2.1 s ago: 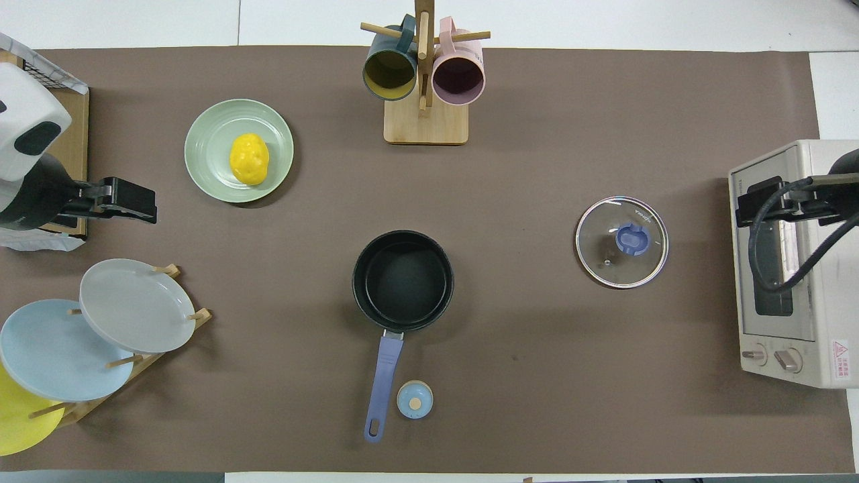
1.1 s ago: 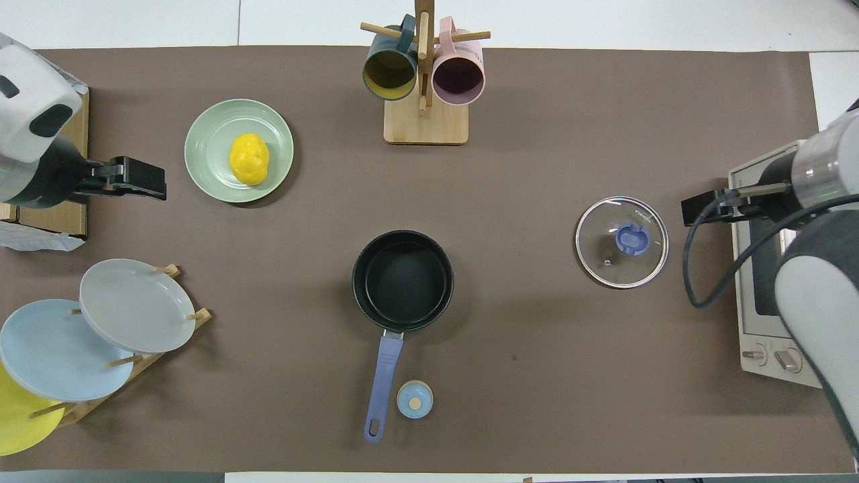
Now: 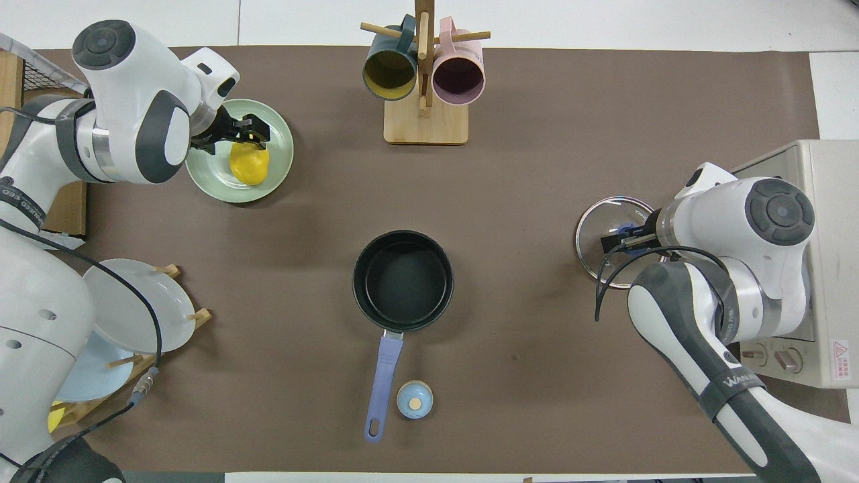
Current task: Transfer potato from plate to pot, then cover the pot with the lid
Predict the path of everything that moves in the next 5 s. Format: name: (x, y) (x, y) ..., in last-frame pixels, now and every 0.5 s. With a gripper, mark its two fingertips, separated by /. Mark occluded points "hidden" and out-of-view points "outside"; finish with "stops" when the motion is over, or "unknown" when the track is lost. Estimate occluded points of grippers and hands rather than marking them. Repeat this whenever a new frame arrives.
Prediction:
yellow potato: (248, 158) (245, 161) (269, 167) (323, 224) (401, 284) (404, 293) stops
glass lid with blue knob: (621, 241) (621, 241) (621, 241) (621, 241) (621, 242) (618, 242) (631, 218) (598, 213) (574, 216) (524, 225) (415, 255)
robot's left gripper: (259, 142)/(213, 148) (257, 148)/(226, 153) (271, 132)/(237, 135) (357, 204)/(316, 208) (411, 263)/(377, 264) (416, 276)/(383, 276) (420, 283)/(389, 283) (422, 288)/(390, 286) (416, 269)/(365, 268) (247, 180)/(181, 181) (153, 182)/(84, 185)
robot's right gripper: (658, 231)/(609, 242) (654, 232)/(608, 243) (651, 233)/(609, 243) (650, 234)/(609, 244) (644, 236)/(612, 244) (643, 234)/(611, 243) (672, 203)/(632, 216) (641, 196)/(599, 210) (616, 200)/(574, 214) (559, 214)/(516, 225) (418, 260)/(378, 267)

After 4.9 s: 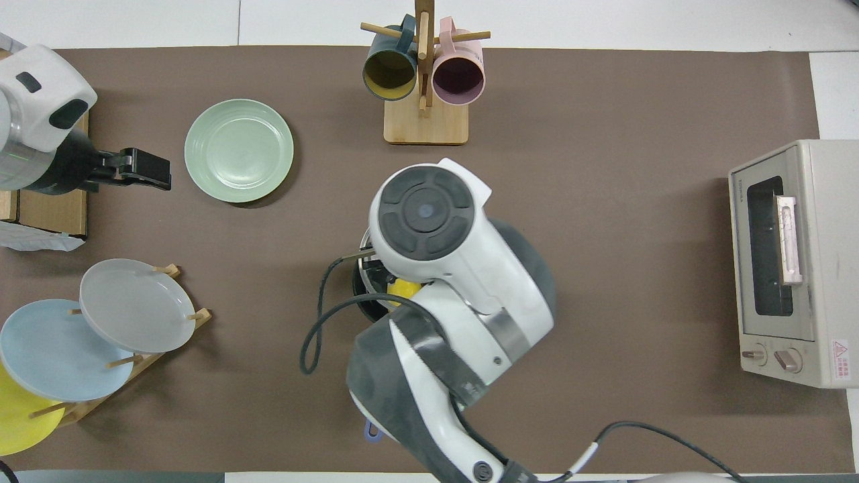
glass lid with blue knob: (415, 255) hidden hidden hidden hidden hidden (403, 278) stops
robot's left gripper: (164, 179)/(96, 182) (129, 192)/(54, 195) (139, 214)/(66, 216) (149, 202)/(78, 205) (154, 205)/(83, 208) (153, 212)/(82, 214) (150, 211)/(79, 215) (147, 211)/(76, 215) (145, 211)/(75, 215) (137, 210)/(65, 214) (126, 208)/(54, 213)
robot's right gripper: (437, 253)/(397, 260) (417, 264)/(379, 270) (414, 277)/(377, 282) (420, 284)/(383, 288) (418, 281)/(381, 286) (418, 280)/(381, 285) (418, 279)/(381, 284) (418, 278)/(381, 284) (420, 278)/(381, 285) (427, 270)/(374, 279) (474, 226)/(410, 227)

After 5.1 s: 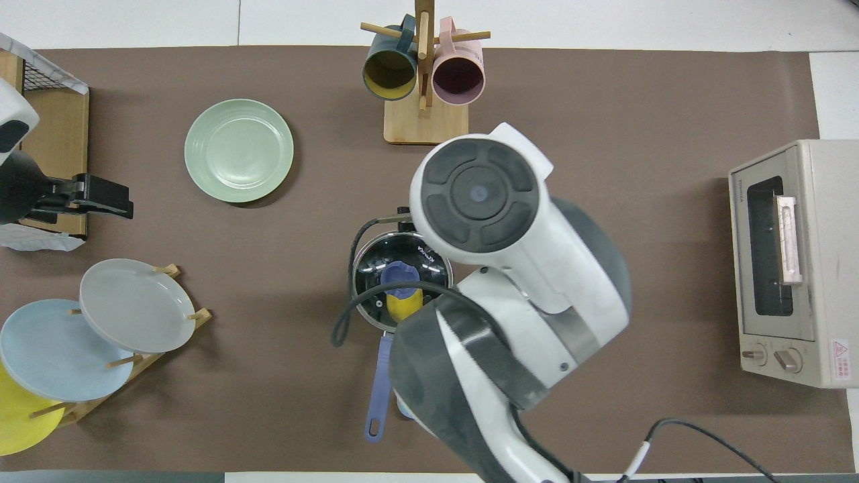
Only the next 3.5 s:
robot's right gripper: (495, 219)/(429, 221) (708, 215)/(627, 221) (793, 217)/(710, 225) (800, 215)/(718, 221) (823, 216)/(742, 217) stops

